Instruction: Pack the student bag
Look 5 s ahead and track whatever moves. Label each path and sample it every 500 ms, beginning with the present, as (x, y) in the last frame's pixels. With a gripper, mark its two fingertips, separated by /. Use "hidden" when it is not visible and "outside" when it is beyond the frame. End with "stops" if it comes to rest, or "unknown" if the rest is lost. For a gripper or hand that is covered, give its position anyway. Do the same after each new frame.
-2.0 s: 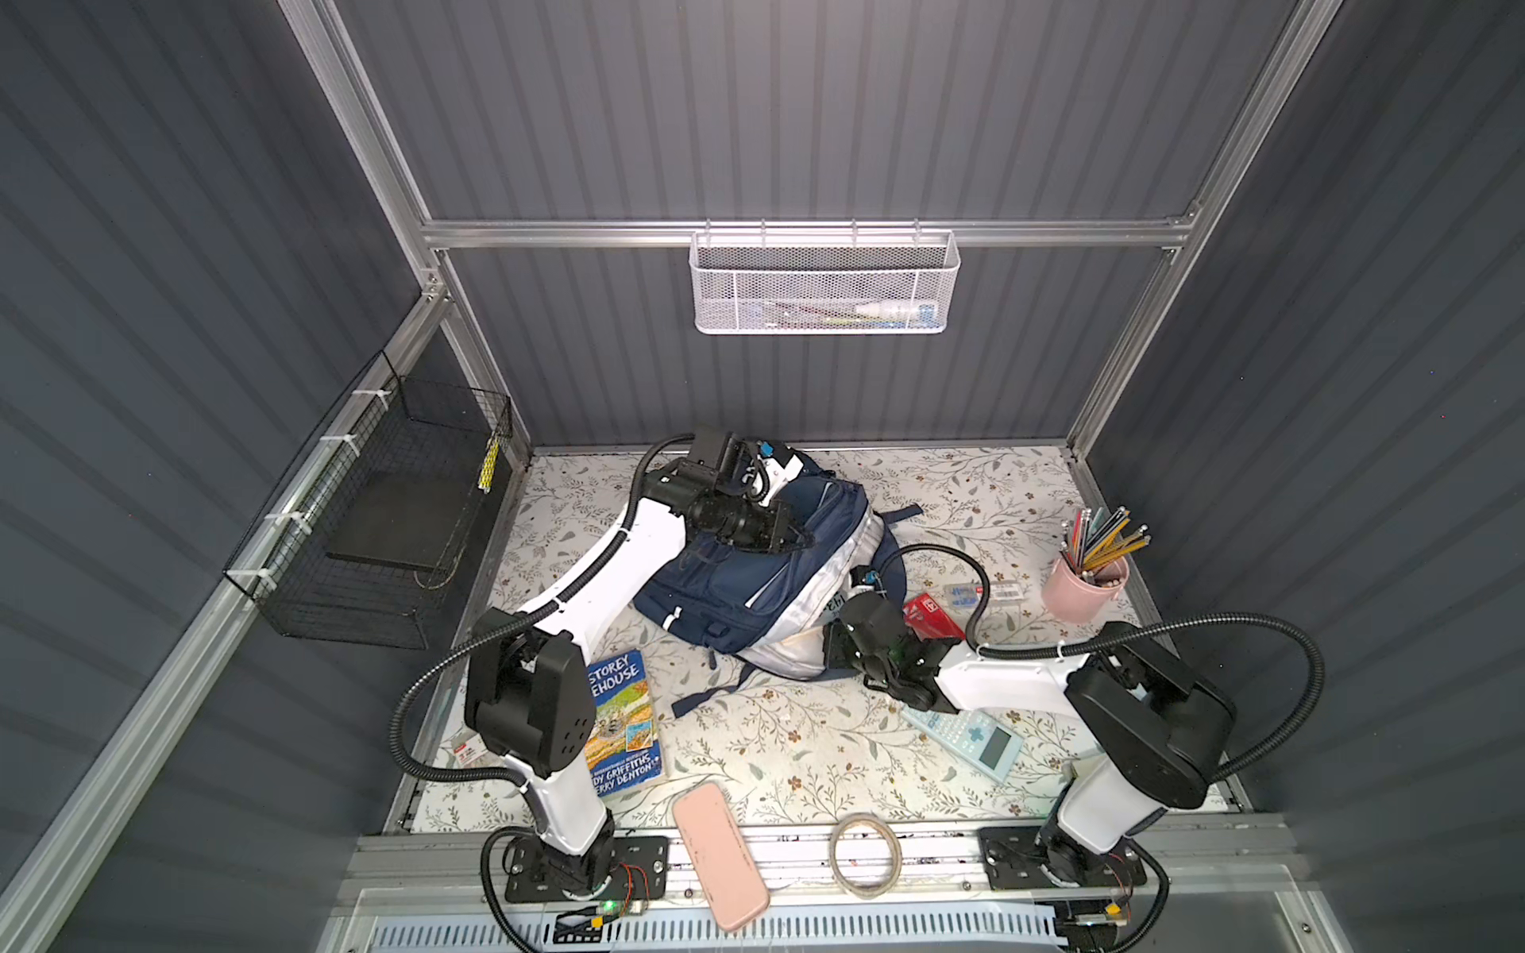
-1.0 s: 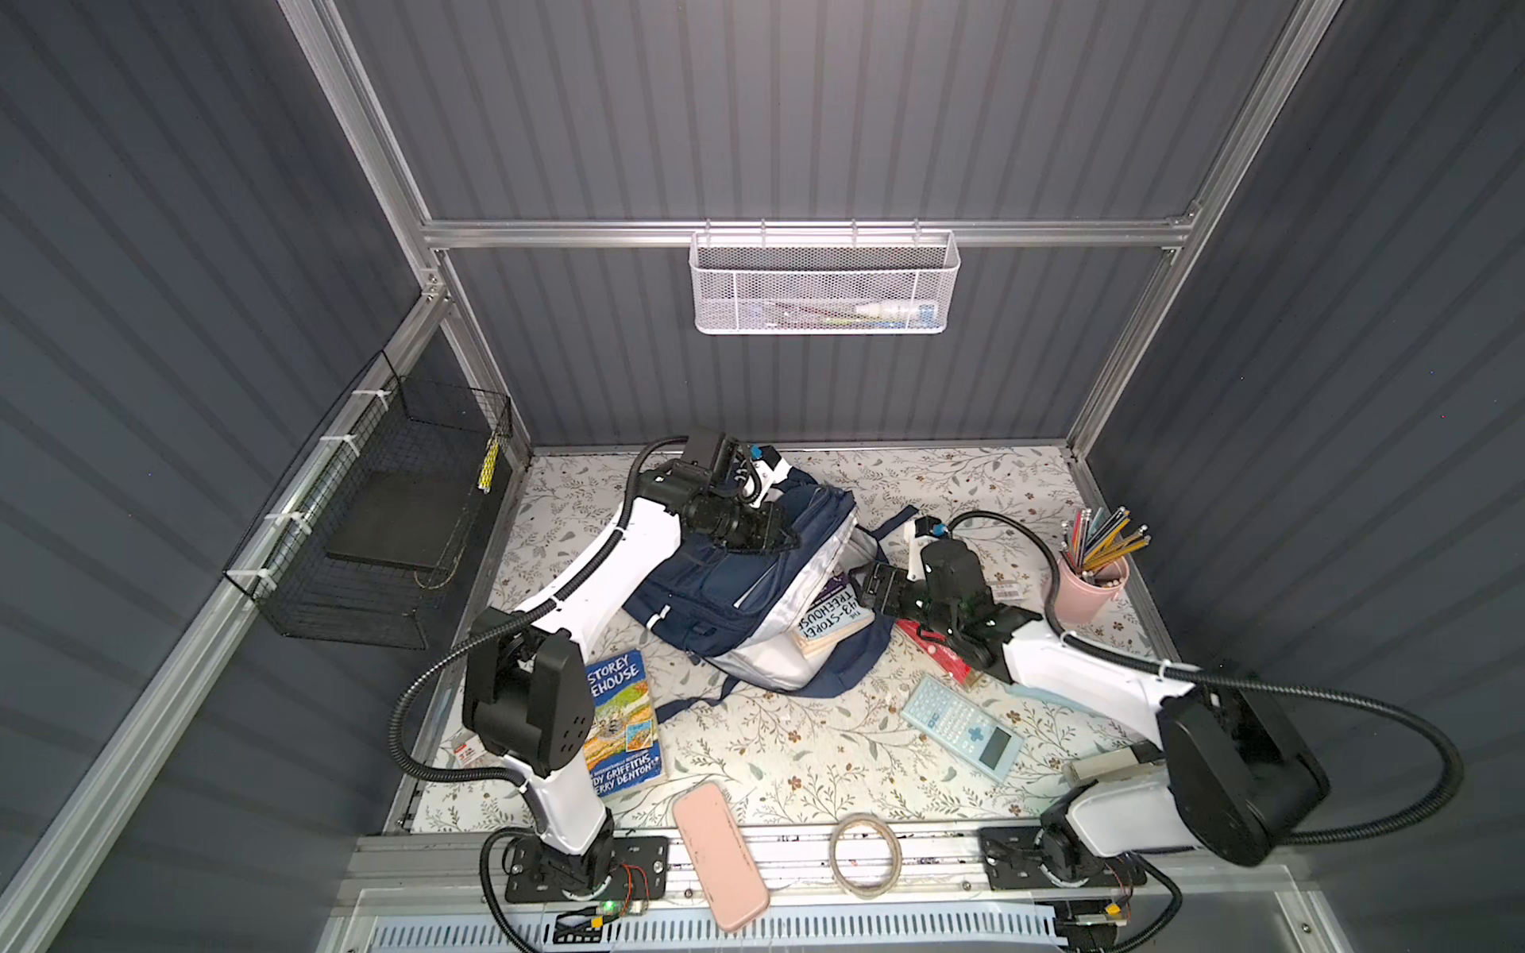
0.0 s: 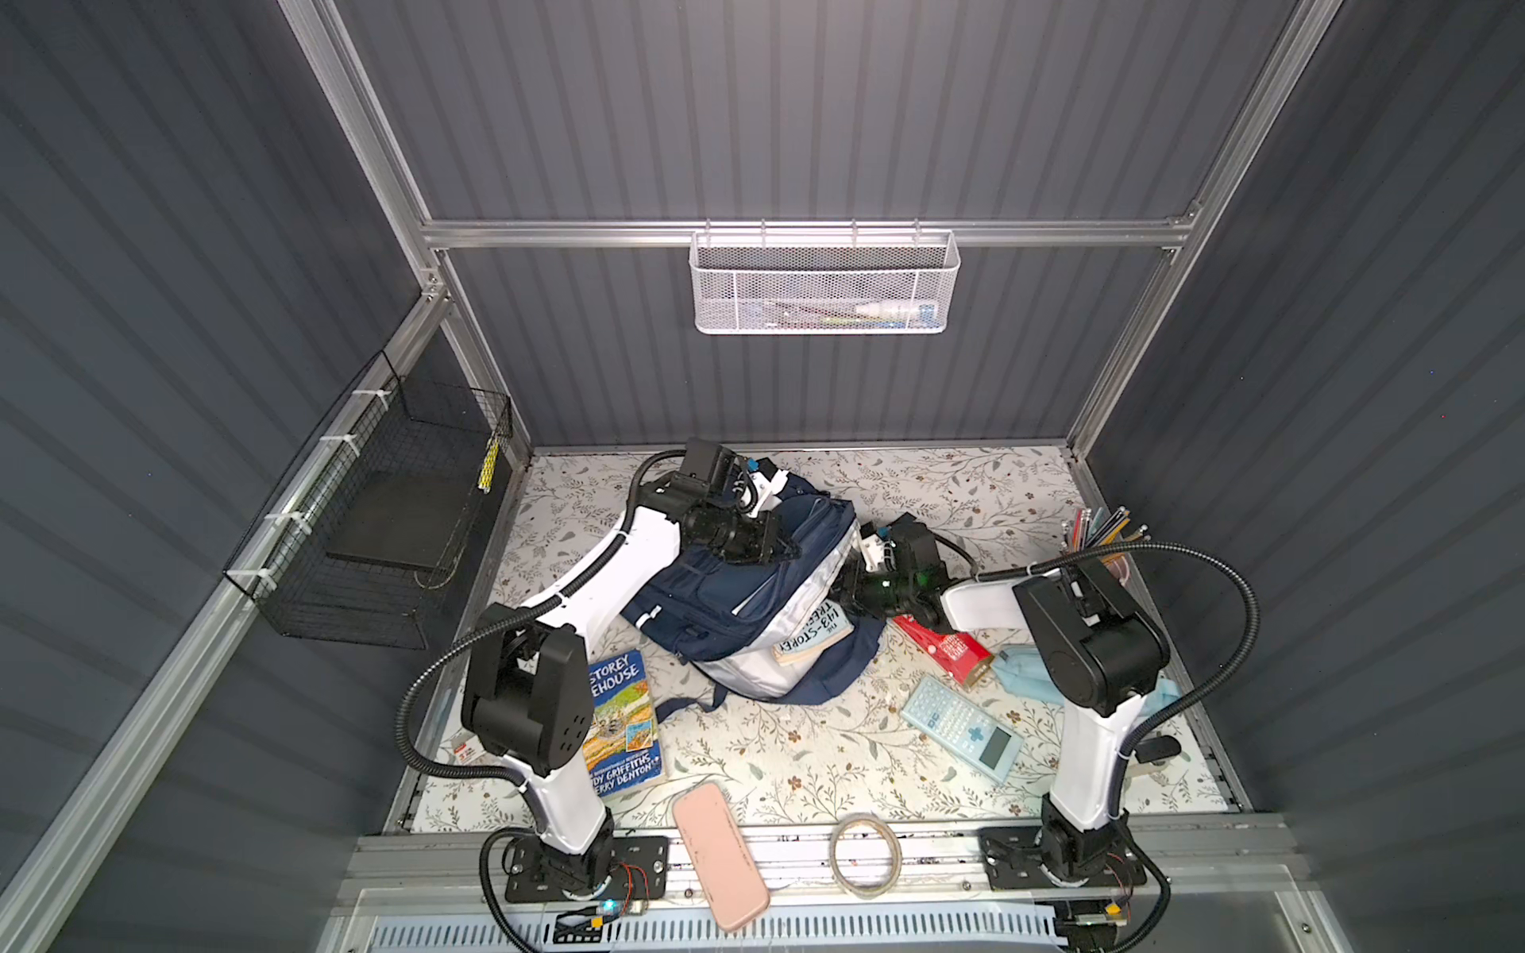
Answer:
robot's left gripper: (801, 555)/(802, 554) (795, 535)/(796, 535) (794, 533)/(795, 533) (799, 529)/(800, 529) (787, 526)/(788, 526) (749, 530)/(791, 518) (662, 605)/(705, 583) (593, 705)/(629, 671) (603, 725)/(610, 716) (611, 704)/(614, 701) (613, 710)/(627, 690)
robot's right gripper: (811, 592)/(815, 595) (814, 596)/(817, 599) (793, 581)/(797, 584) (760, 555)/(766, 561) (809, 569)/(836, 585) (830, 647)/(878, 650) (731, 679)/(779, 676) (662, 710)/(705, 709) (636, 736)/(668, 737) (633, 741)/(651, 744) (656, 734)/(660, 735)

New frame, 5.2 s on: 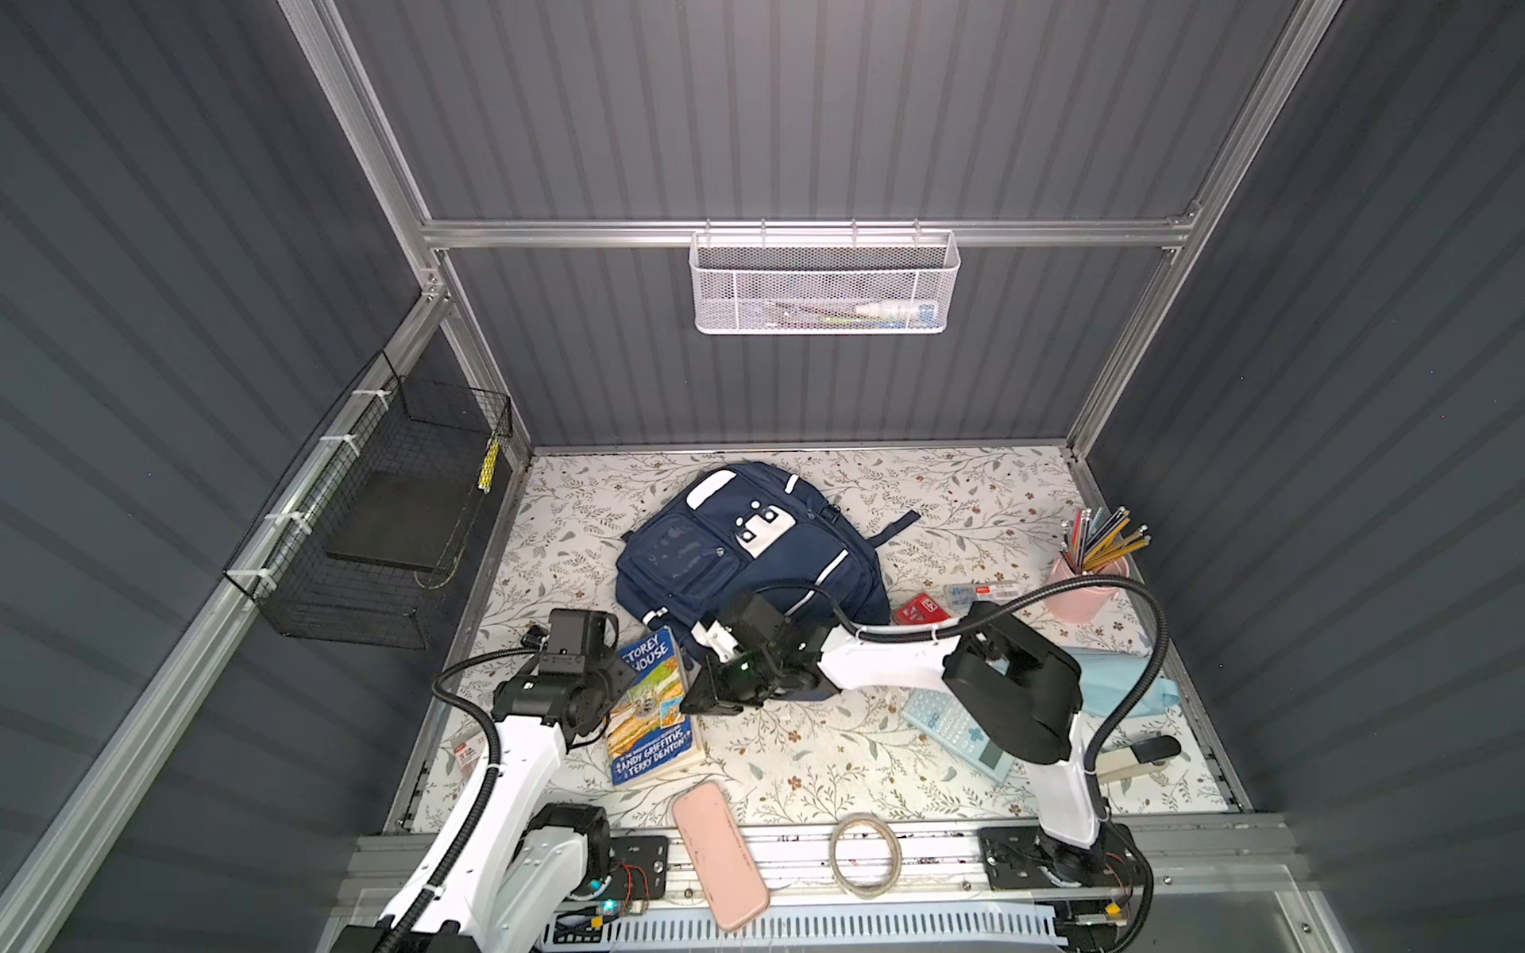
blue Treehouse paperback book: (646, 708) (656, 708) (655, 708) (673, 666) (785, 635) (930, 652) (939, 653) (892, 636) hidden hidden hidden
robot's left gripper: (601, 698)/(623, 671) (609, 714)/(625, 692) (610, 715)/(625, 694) (587, 607)/(614, 585) (679, 578)/(708, 568) (811, 611)/(841, 625) (822, 633)/(845, 653) (824, 579)/(825, 580) (804, 551)/(804, 552) (803, 542)/(804, 542) (782, 546)/(783, 547)
robot's right gripper: (681, 714)/(685, 715) (689, 715)/(698, 715) (681, 715)/(684, 715) (665, 676)/(669, 675) (811, 639)/(815, 638) (957, 664)/(961, 666) (952, 660)/(955, 663) (924, 646)/(927, 648) (828, 596)/(830, 598) (752, 553)/(755, 555) (741, 559)/(761, 573)

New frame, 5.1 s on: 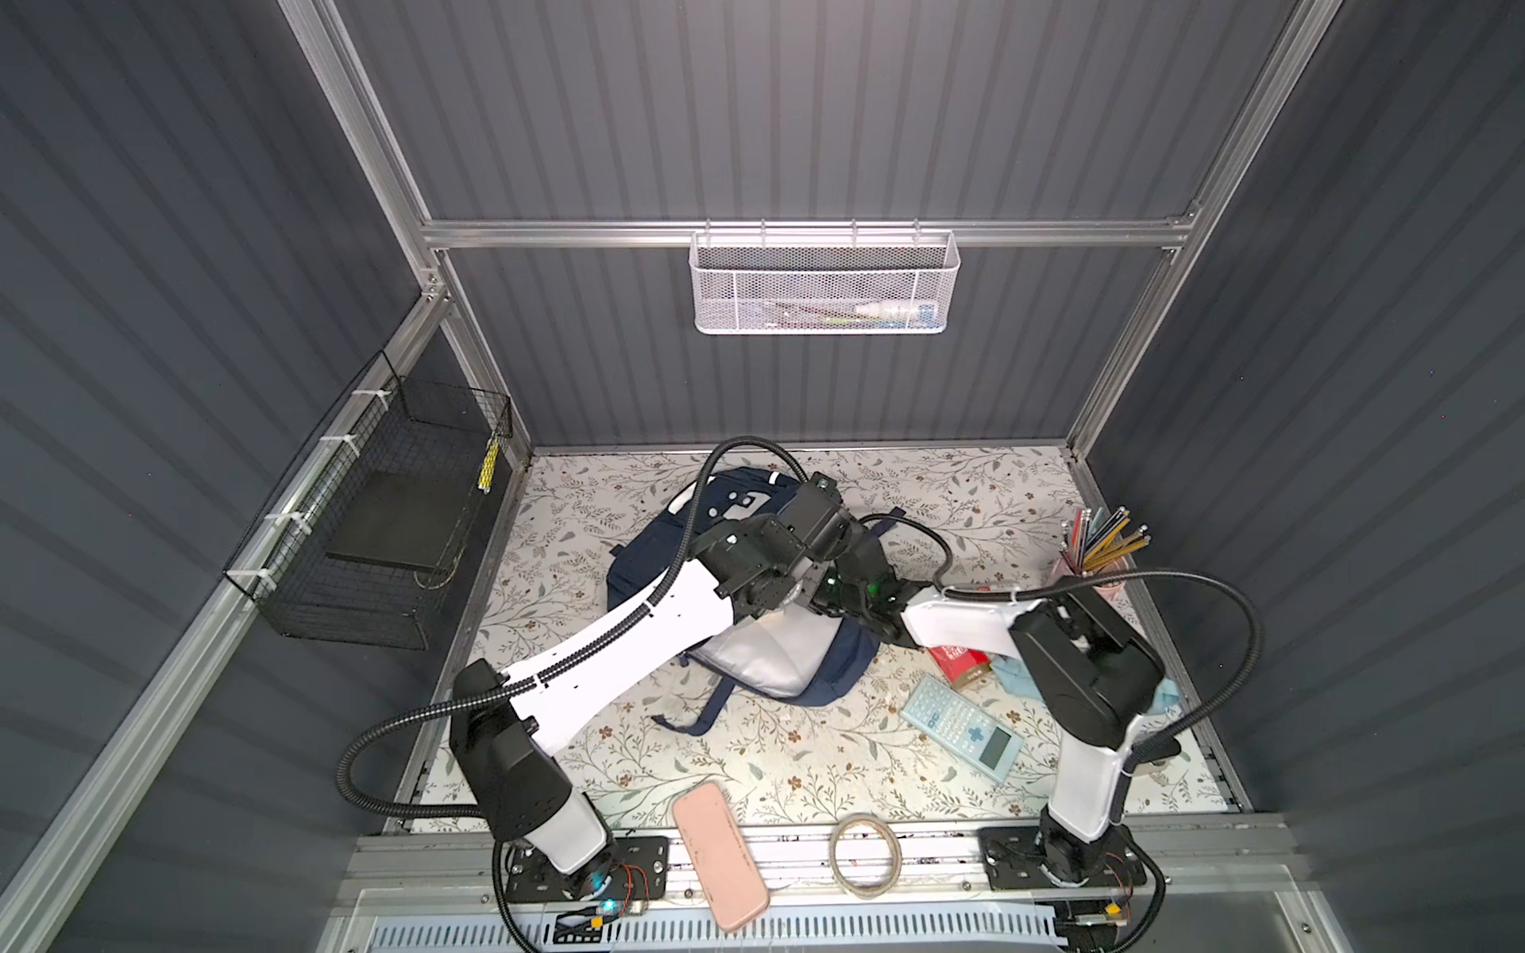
robot's left gripper: (784, 552)/(785, 552) (813, 600)/(815, 601) (783, 582)/(842, 595) (671, 620)/(716, 602) (640, 646)/(674, 615) (663, 650)/(691, 620) (671, 667)/(688, 636) (687, 640)/(688, 639) (696, 629)/(696, 628) stops
robot's right gripper: (757, 566)/(780, 582) (847, 618)/(873, 639) (861, 625)/(894, 641) (791, 649)/(832, 659) (831, 633)/(845, 640) (844, 584)/(865, 593) (828, 605)/(862, 612) (729, 678)/(766, 667) (694, 684)/(725, 670) (682, 662)/(715, 646) (711, 652)/(713, 651)

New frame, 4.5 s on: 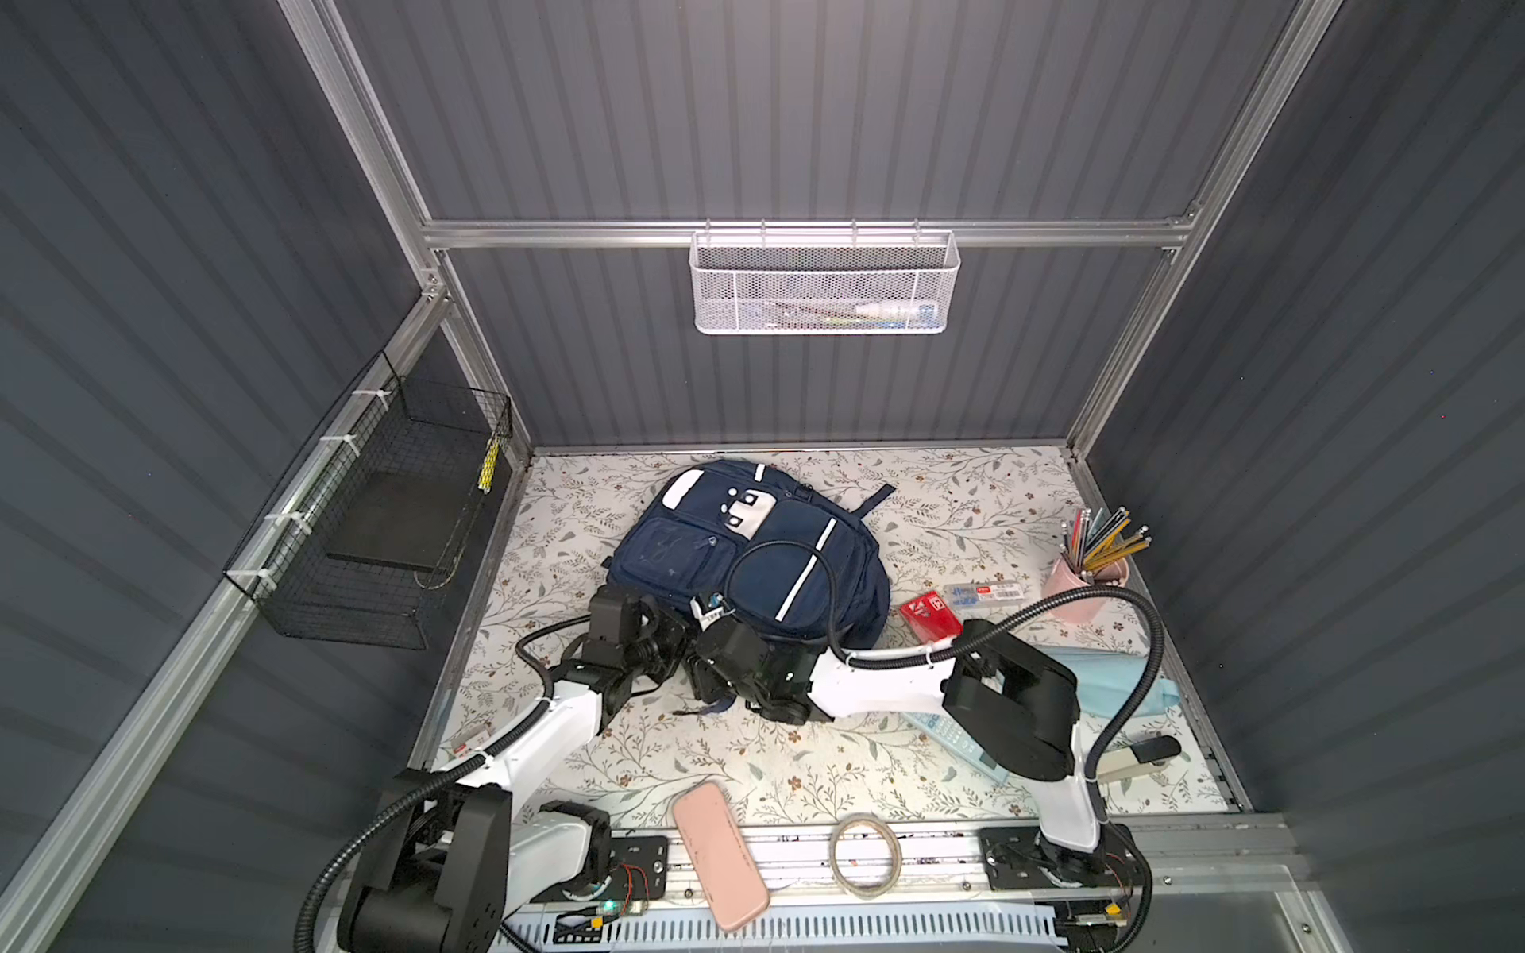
robot's left gripper: (699, 625)/(699, 624) (703, 626)/(704, 625) (689, 629)/(690, 628) (687, 631)/(687, 631) (684, 623)/(684, 623) (685, 622)/(685, 621) (686, 634)/(687, 633) (686, 638)/(686, 638) (669, 631)/(687, 593) (672, 651)/(687, 612) (698, 638)/(698, 638)
robot's right gripper: (682, 662)/(715, 646) (711, 652)/(713, 651) (739, 657)/(740, 657) (731, 677)/(745, 669) (692, 658)/(723, 644) (717, 640)/(719, 640) (769, 663)/(770, 662) (840, 644)/(841, 644) (789, 678)/(791, 677) (696, 660)/(698, 659) (706, 673)/(708, 672)

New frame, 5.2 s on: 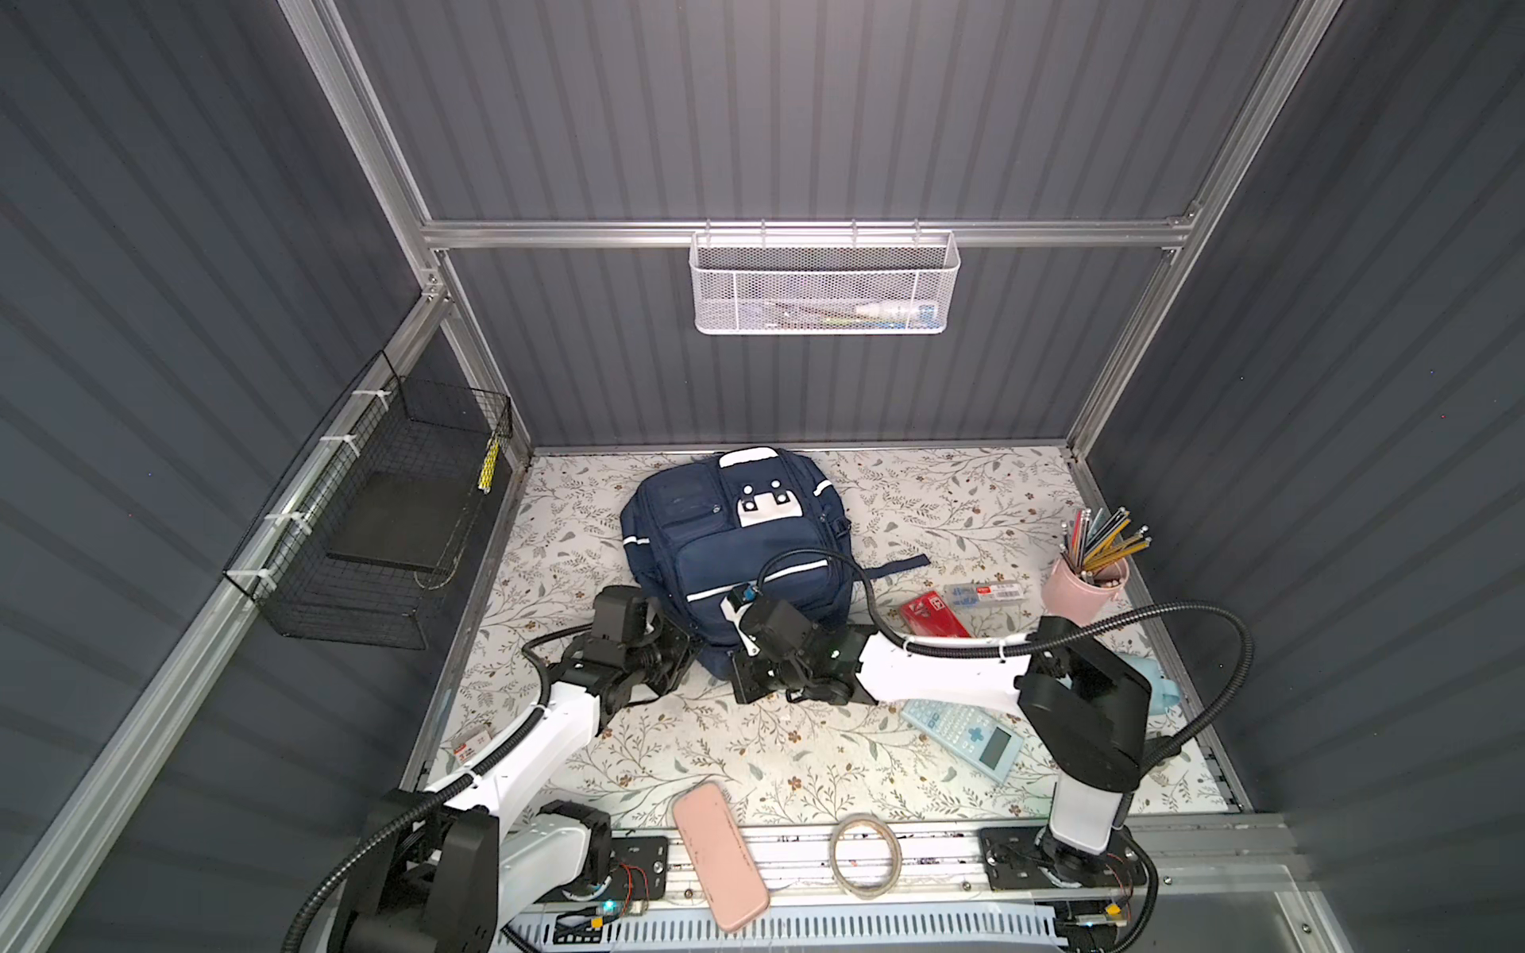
robot's left gripper: (702, 639)/(702, 639) (684, 634)/(684, 634) (662, 628)/(666, 622) (637, 631)/(656, 598) (683, 645)/(683, 644) (699, 642)/(699, 641) (678, 634)/(678, 634) (665, 638)/(666, 637) (615, 594)/(628, 575) (667, 594)/(697, 558) (767, 631)/(794, 610)
robot's right gripper: (724, 674)/(726, 673) (806, 643)/(808, 642) (792, 657)/(793, 656) (699, 658)/(701, 657) (704, 676)/(706, 675) (784, 650)/(786, 649) (830, 614)/(832, 613) (819, 626)/(820, 626) (773, 669)/(786, 665) (804, 627)/(850, 624) (817, 556)/(862, 565)

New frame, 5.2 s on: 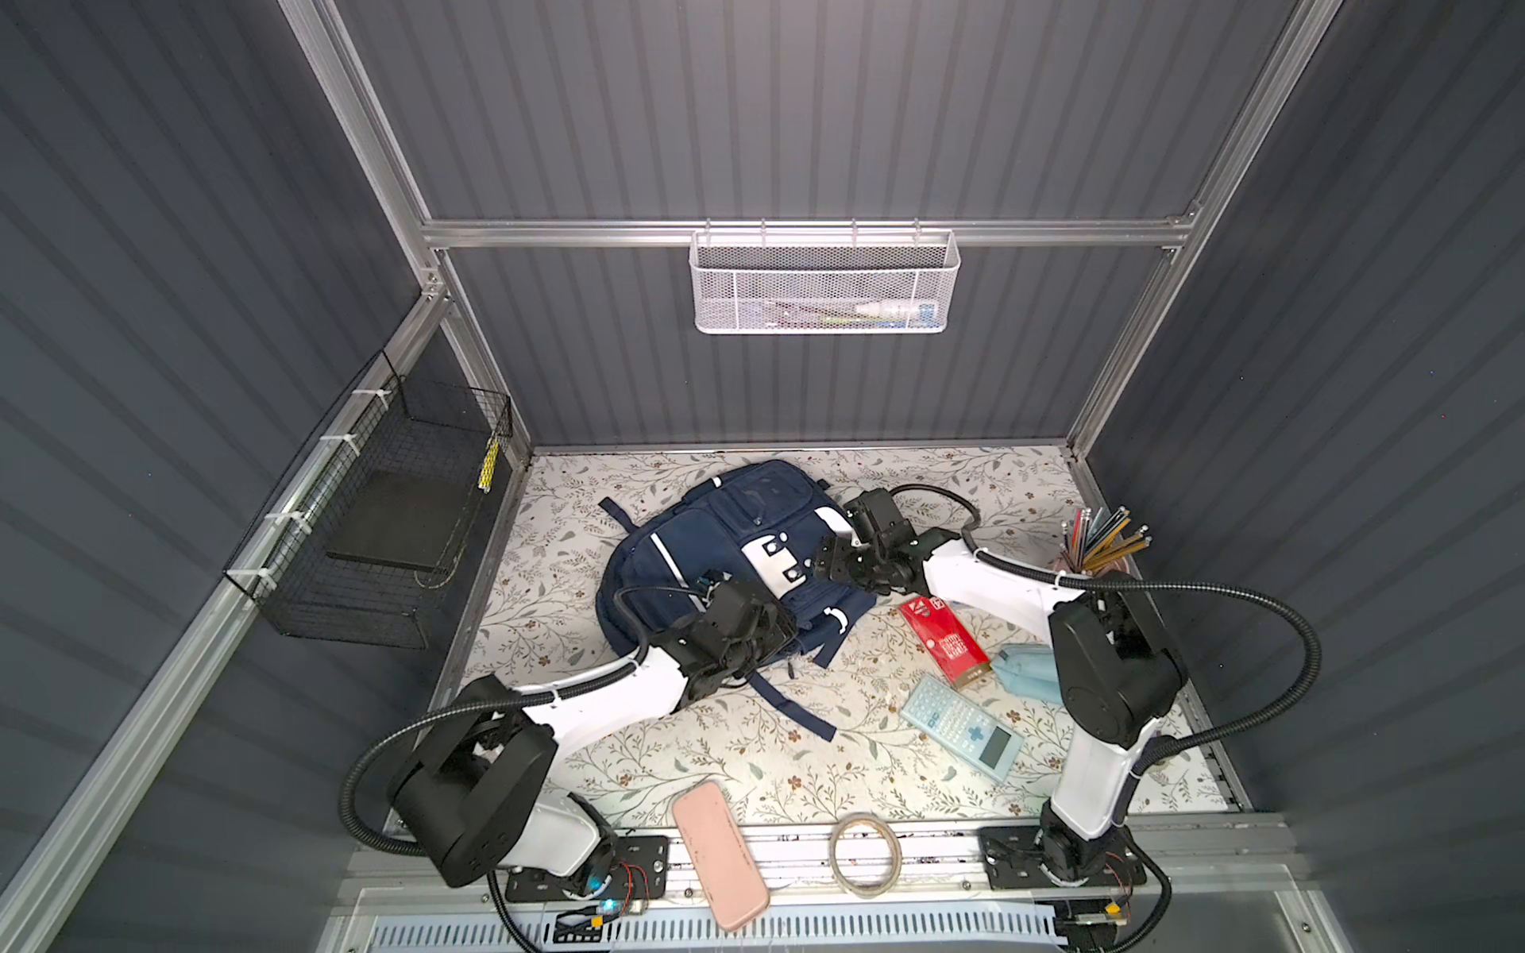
robot's right gripper: (809, 566)/(851, 576) (793, 592)/(830, 603) (802, 580)/(806, 581) (798, 579)/(802, 581) (798, 585)/(802, 586) (798, 589)/(803, 590) (813, 589)/(817, 591) stops

